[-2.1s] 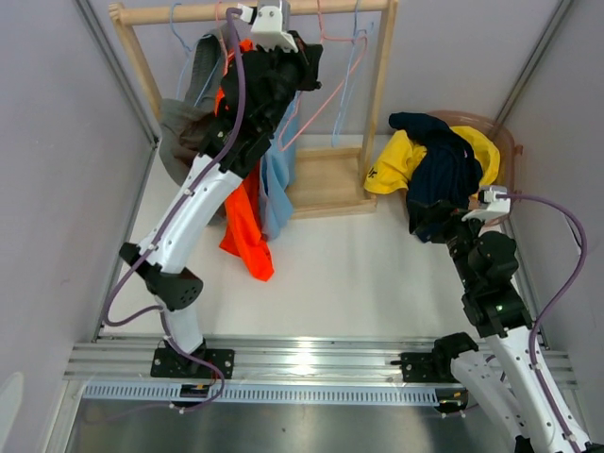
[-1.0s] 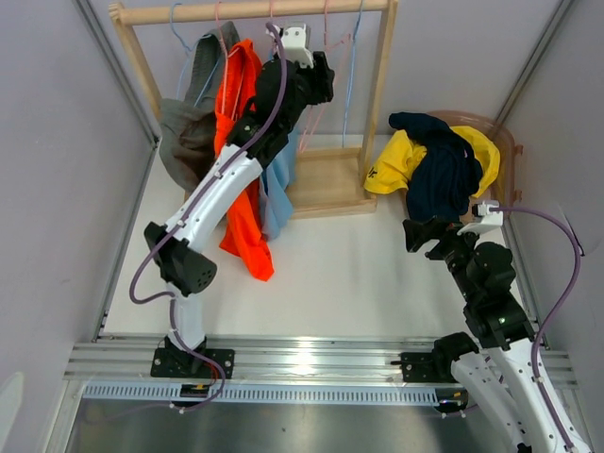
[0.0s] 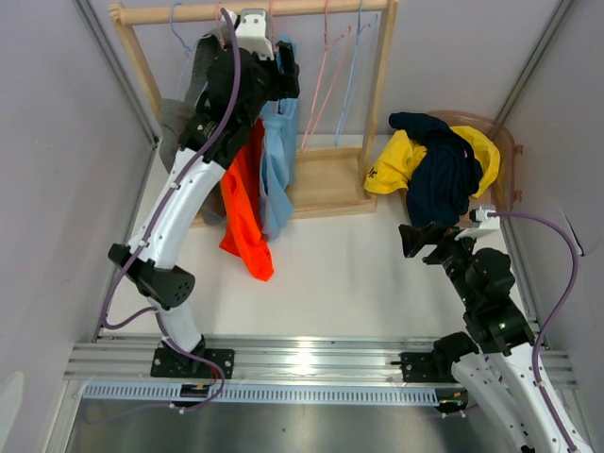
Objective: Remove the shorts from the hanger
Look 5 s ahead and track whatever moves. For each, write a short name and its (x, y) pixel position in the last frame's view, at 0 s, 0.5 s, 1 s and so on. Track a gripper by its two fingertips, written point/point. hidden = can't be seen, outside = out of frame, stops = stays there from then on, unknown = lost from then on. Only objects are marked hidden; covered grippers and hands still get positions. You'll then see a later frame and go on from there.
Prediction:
light blue shorts: (277, 146) (278, 144) (277, 142) (265, 170) (247, 217) (234, 246) (228, 257) (242, 269) (278, 244) (283, 267) (337, 241)
pink wire hanger: (275, 76) (276, 73) (277, 72) (269, 100) (256, 149) (243, 183) (234, 198) (251, 209) (261, 194) (232, 152) (258, 144)
robot's left gripper: (264, 65)/(296, 67) (265, 81)/(290, 82) (276, 82)/(276, 82) (255, 62)/(255, 62) (215, 131)/(215, 131) (238, 194)/(238, 194) (219, 209)/(219, 209) (228, 221)/(228, 221) (218, 222)/(218, 222) (213, 202)/(213, 202) (247, 143)/(247, 143)
robot's right gripper: (401, 225)/(432, 226) (401, 226)/(432, 227) (401, 227)/(432, 228) (398, 223)/(428, 223) (364, 204)/(392, 192) (310, 214)/(334, 192) (300, 214)/(325, 192) (312, 198)/(313, 197) (377, 172)/(378, 171) (335, 208)/(336, 208) (347, 206)/(348, 206)

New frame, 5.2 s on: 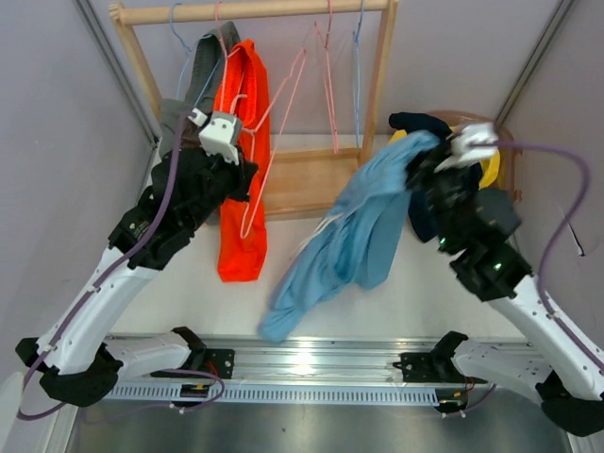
light blue shorts: (354, 232) (472, 145) (469, 154) (453, 172) stops
orange shorts: (242, 162) (242, 162) (242, 162) (242, 162) (242, 162) (242, 162) (242, 162) (242, 162) (243, 162) (233, 162) (224, 185)
pink wire hanger: (266, 142) (265, 164) (272, 141) (275, 85) (282, 74) (284, 75) (272, 80) (279, 77) stops
pink wire hanger: (228, 76) (228, 76) (228, 76) (228, 76) (228, 76) (228, 76) (228, 76) (228, 76) (231, 76) (220, 76) (215, 111)
robot's left gripper: (256, 165)/(256, 165) (254, 189)/(254, 189) (266, 158)/(266, 158) (275, 74)/(275, 74) (286, 72)/(286, 72) (283, 82)/(292, 82) (209, 56)/(247, 58) (213, 93)/(244, 93) (230, 94)/(230, 94) (219, 89)/(219, 89) (165, 105)/(165, 105)
robot's right gripper: (409, 136)/(410, 136) (560, 10)/(561, 10) (468, 114)/(497, 130) (405, 172)/(436, 181) (376, 204)/(407, 207) (374, 209)/(405, 211) (366, 215)/(397, 216) (370, 218)/(401, 219) stops

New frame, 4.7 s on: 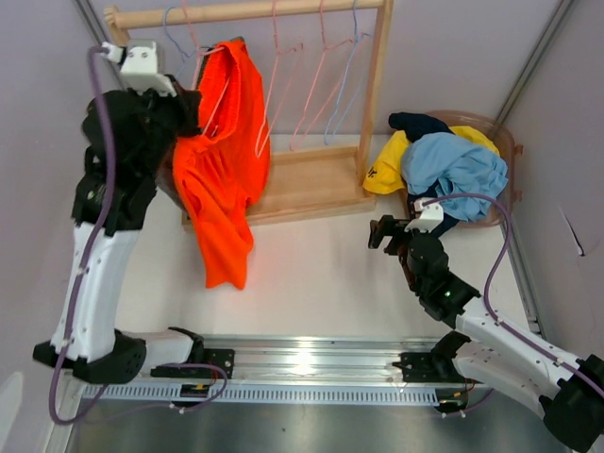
orange shorts: (223, 162) (225, 208) (231, 240) (244, 253) (264, 258) (290, 253) (301, 261) (300, 283) (369, 243) (447, 191) (462, 181)
grey shorts: (201, 129) (208, 132) stops
pink wire hanger: (320, 74) (326, 74) (328, 74) (331, 73) stops
pink wire hanger: (206, 77) (223, 144) (240, 193) (255, 211) (271, 216) (286, 212) (277, 188) (249, 149) (226, 144) (220, 158) (238, 141)
robot's left gripper: (197, 92)/(197, 92) (188, 133)/(188, 133) (229, 211)/(229, 211) (240, 228)/(240, 228) (243, 234)/(243, 234) (248, 240)/(248, 240) (251, 236)/(251, 236) (244, 201)/(244, 201) (227, 169)/(227, 169) (218, 199)/(218, 199) (242, 173)/(242, 173)
robot's right gripper: (372, 221)/(404, 222) (360, 227)/(392, 222) (337, 219)/(367, 203) (330, 220)/(360, 203) (342, 210)/(342, 209) (407, 178)/(407, 178) (450, 169)/(450, 169) (353, 218)/(354, 218) (407, 178)/(408, 178) (556, 25)/(556, 26) (445, 151)/(470, 168)

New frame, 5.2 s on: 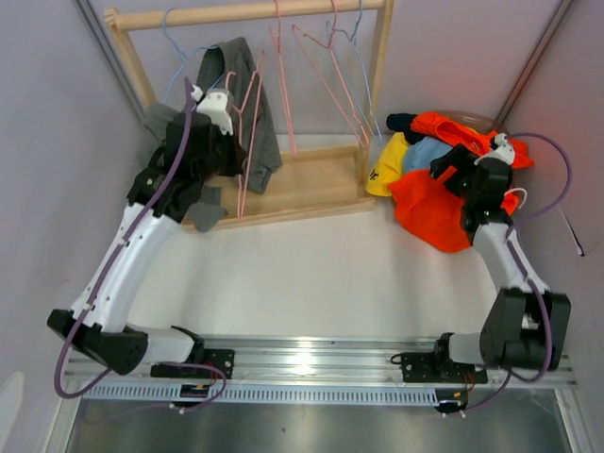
grey shorts: (212, 134) (212, 134) (212, 134) (212, 134) (212, 134) (212, 134) (215, 134) (202, 129) (191, 140) (206, 205) (227, 255)
pink wire hanger: (245, 132) (243, 87) (250, 78) (254, 77) (256, 80) (247, 82) (243, 84) (245, 82) (246, 81) (251, 80) (255, 78)
blue wire hanger: (191, 76) (191, 76) (191, 76) (191, 76) (191, 76) (191, 76) (192, 76) (182, 73) (177, 69) (193, 143) (235, 204)
robot's left gripper: (244, 153)/(244, 153) (245, 102)/(245, 102) (253, 83)/(253, 83) (255, 86)/(269, 85) (208, 110)/(238, 115) (161, 91)/(187, 87) (168, 89)/(186, 86) (184, 88)/(184, 88) (175, 68)/(175, 68) (156, 162)/(156, 162) (226, 224)/(226, 224)
robot's right gripper: (435, 162)/(460, 177) (411, 200)/(438, 209) (402, 204)/(430, 211) (401, 205)/(429, 211) (398, 207)/(425, 213) (397, 206)/(425, 211) (394, 208)/(422, 213) (391, 209)/(418, 214) (385, 213)/(413, 216) (378, 206)/(408, 205) (343, 203)/(368, 186)

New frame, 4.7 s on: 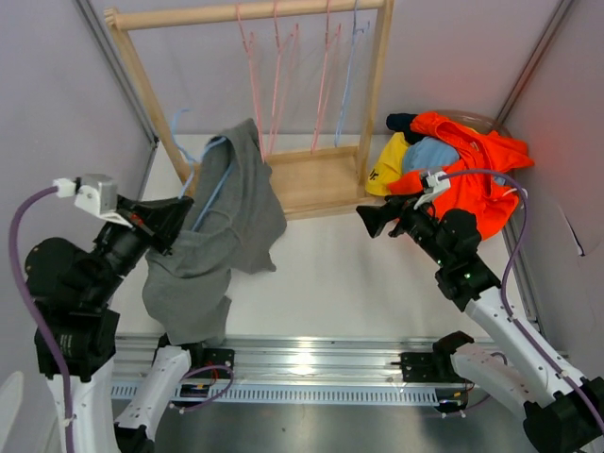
grey shorts: (213, 238) (248, 264) (273, 267) (302, 246) (328, 253) (360, 236) (463, 131) (477, 139) (480, 153) stops
blue wire hanger: (200, 179) (247, 214) (259, 217) (260, 186) (234, 139) (190, 133) (197, 171) (199, 127) (199, 82) (205, 75) (203, 76)
robot's left gripper: (192, 196)/(192, 196) (233, 240)/(233, 240) (234, 237)/(234, 237) (234, 230)/(234, 230) (226, 205)/(226, 205) (198, 150)/(198, 150) (198, 208)/(198, 208) (201, 150)/(201, 150) (202, 74)/(202, 74) (211, 81)/(211, 81) (205, 92)/(206, 91)
robot's right gripper: (359, 207)/(386, 196) (335, 208)/(359, 189) (345, 202)/(345, 202) (409, 168)/(409, 168) (380, 193)/(380, 193) (365, 199)/(365, 199) (551, 9)/(551, 9) (422, 166)/(452, 178) (392, 203)/(422, 209) stops

